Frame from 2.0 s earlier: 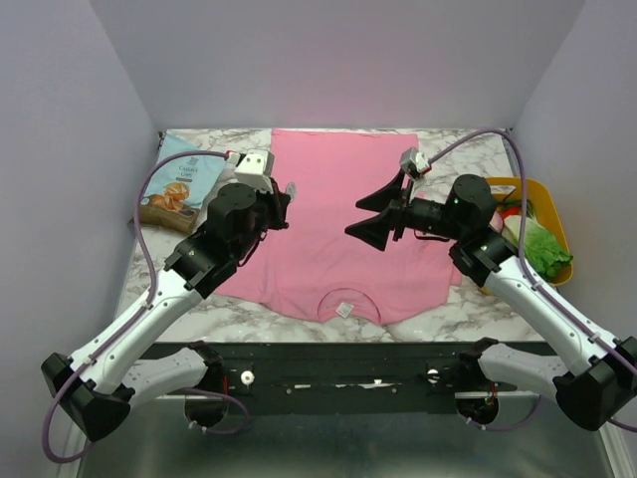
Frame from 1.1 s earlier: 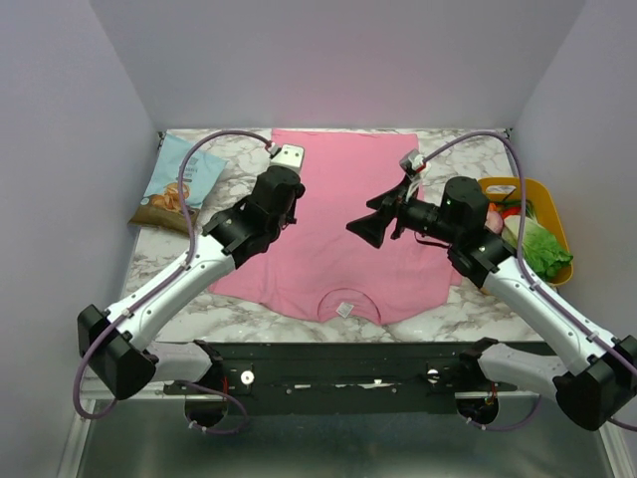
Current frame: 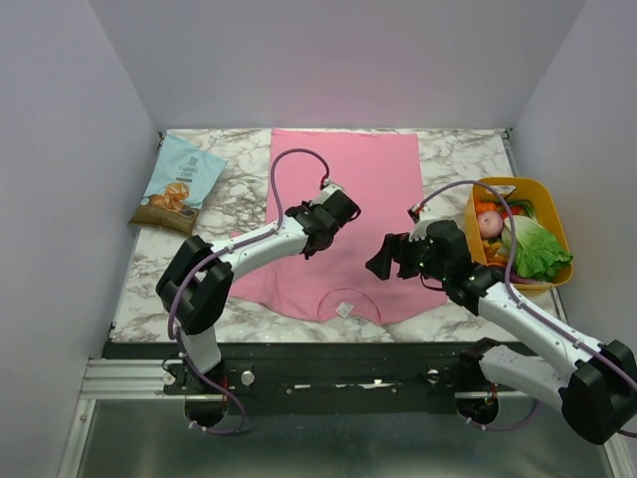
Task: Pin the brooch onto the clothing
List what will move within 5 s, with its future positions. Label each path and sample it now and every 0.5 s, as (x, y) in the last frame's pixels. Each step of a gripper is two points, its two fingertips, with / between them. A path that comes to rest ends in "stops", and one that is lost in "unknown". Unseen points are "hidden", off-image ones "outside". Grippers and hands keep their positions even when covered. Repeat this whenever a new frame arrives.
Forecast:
pink T-shirt: (341, 233) (341, 233) (341, 233) (341, 233) (341, 233) (344, 233) (346, 232) (349, 232) stops
robot's left gripper: (297, 232)/(297, 232) (296, 242)/(296, 242) (292, 249)/(292, 249) (290, 250)/(290, 250) (290, 251)/(290, 251) (301, 252)/(301, 252) (309, 247)/(309, 247) (308, 248)/(308, 248) (314, 240)/(314, 240) (317, 234)/(317, 234) (313, 234)/(313, 234)
robot's right gripper: (367, 263)/(392, 258) (367, 264)/(392, 259) (369, 265)/(396, 260) (378, 265)/(406, 263) (388, 261)/(417, 262) (391, 260)/(420, 262) (393, 258)/(422, 260) (386, 262)/(414, 263) (368, 264)/(390, 265) (340, 249)/(355, 248) (335, 245)/(349, 244)

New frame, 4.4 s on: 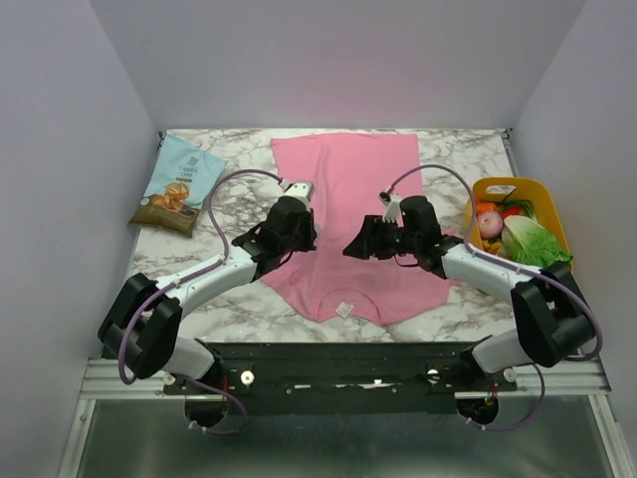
robot's left gripper: (316, 234)/(316, 234) (314, 235)/(314, 235) (291, 233)/(291, 233) (281, 234)/(281, 234) (304, 241)/(304, 241) (309, 239)/(309, 239) stops
robot's right gripper: (344, 251)/(359, 251) (335, 245)/(349, 243) (334, 244)/(348, 242) (334, 246)/(348, 243) (331, 249)/(343, 239) (328, 251)/(336, 237) (321, 246)/(327, 231) (316, 245)/(321, 233) (315, 247)/(318, 237) (316, 244)/(318, 238) (317, 242)/(318, 239)

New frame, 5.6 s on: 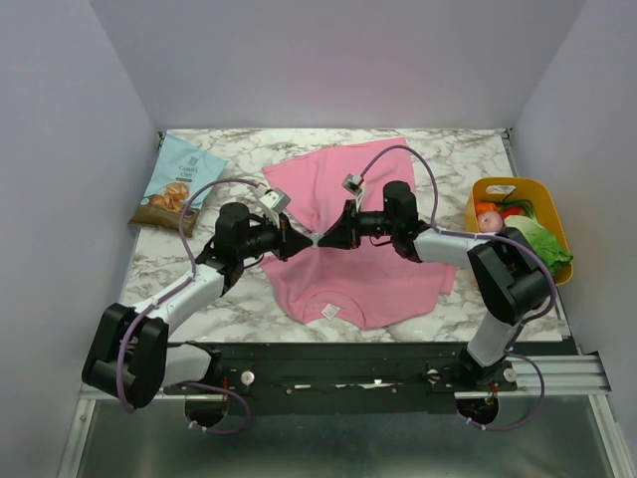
robot's right gripper: (317, 244)/(318, 242) (316, 242)/(317, 240) (316, 242)/(317, 240) (318, 242)/(318, 241) (317, 242)/(319, 240) (315, 246)/(319, 238) (321, 242)/(328, 226) (331, 241)/(332, 225) (328, 242)/(329, 233) (324, 244)/(324, 239) (322, 242)/(322, 238)

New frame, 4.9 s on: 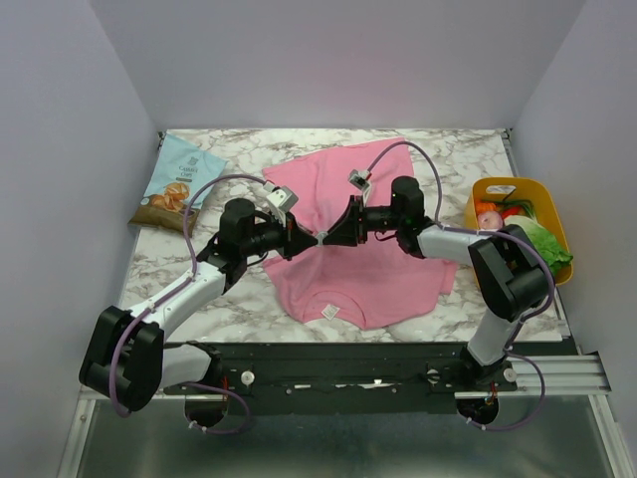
silver brooch: (321, 237) (320, 237) (319, 236) (318, 236) (312, 236) (300, 235) (303, 237) hidden hidden hidden (325, 261)
robot's left gripper: (318, 240)/(318, 240) (317, 239)/(317, 239) (316, 239)/(316, 239) (315, 238)/(315, 238) (308, 238)/(308, 238) (297, 238)/(297, 238) (300, 243)/(300, 243) (309, 251)/(309, 251) (313, 254)/(323, 261) (303, 235)/(333, 252) (291, 199)/(322, 209)
robot's right gripper: (323, 242)/(323, 238) (321, 241)/(321, 238) (320, 239)/(321, 238) (320, 239)/(320, 238) (317, 241)/(319, 235) (321, 232)/(329, 221) (331, 223)/(344, 212) (338, 225)/(355, 216) (346, 219)/(369, 212) (350, 215)/(374, 210) (346, 185)/(371, 183)

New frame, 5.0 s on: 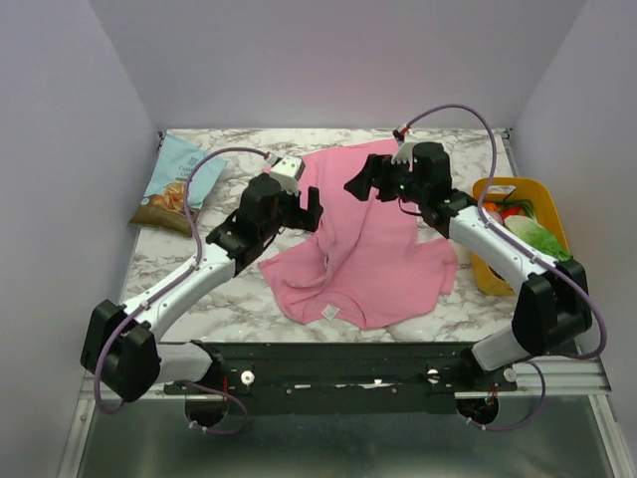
silver brooch: (325, 261) (325, 261) (326, 261) (326, 261) (327, 261) (332, 265) (334, 273) stops
pink T-shirt: (357, 238) (357, 238) (357, 238) (357, 238) (358, 241) (363, 253) (362, 262) (361, 263) (361, 263) (360, 259) (360, 238)
robot's left gripper: (291, 199)/(322, 209) (266, 183)/(292, 174) (255, 187)/(269, 176) (267, 170)/(275, 165) (288, 176)/(288, 176) (329, 204)/(329, 204) (288, 249)/(288, 249) (280, 246)/(280, 246) (280, 245)/(280, 245) (276, 236)/(276, 236) (280, 146)/(280, 146)
robot's right gripper: (346, 185)/(371, 183) (381, 137)/(403, 150) (392, 142)/(411, 161) (391, 150)/(411, 170) (392, 159)/(412, 177) (401, 167)/(423, 183) (405, 194)/(429, 209) (415, 214)/(435, 224) (421, 221)/(423, 222) (421, 214)/(421, 214) (448, 119)/(448, 119)

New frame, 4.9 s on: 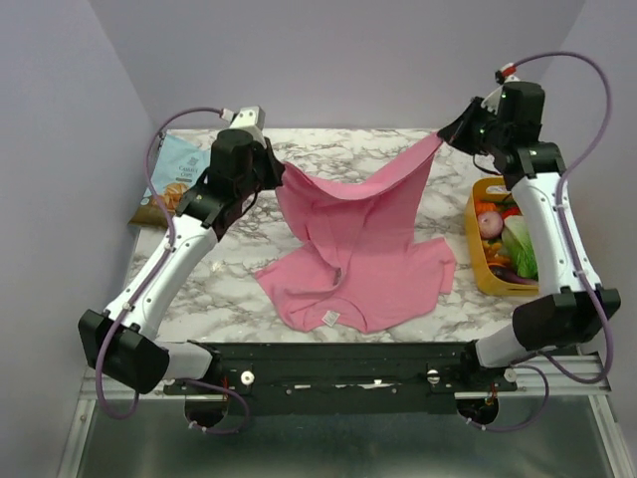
silver brooch: (337, 275) (303, 253) hidden hidden (278, 317) (279, 291) (275, 279) (274, 274) (273, 271) stops
pink T-shirt: (360, 245) (357, 209) (355, 198) (350, 235) (343, 265) (336, 263) (332, 254) stops
robot's left gripper: (281, 166)/(281, 166) (252, 82)/(252, 82) (188, 92)/(188, 92) (158, 110)/(158, 110) (234, 120)/(234, 120) (259, 129)/(259, 129) (255, 135)/(255, 135) (259, 131)/(259, 131) (249, 125)/(272, 115) (245, 156)/(268, 147) (246, 238)/(246, 238)
robot's right gripper: (441, 133)/(441, 133) (478, 96)/(478, 96) (538, 129)/(538, 129) (554, 163)/(554, 163) (464, 131)/(464, 131) (407, 152)/(407, 152) (399, 137)/(399, 137) (400, 138)/(400, 138) (413, 115)/(427, 132) (399, 140)/(420, 152) (401, 211)/(422, 223)

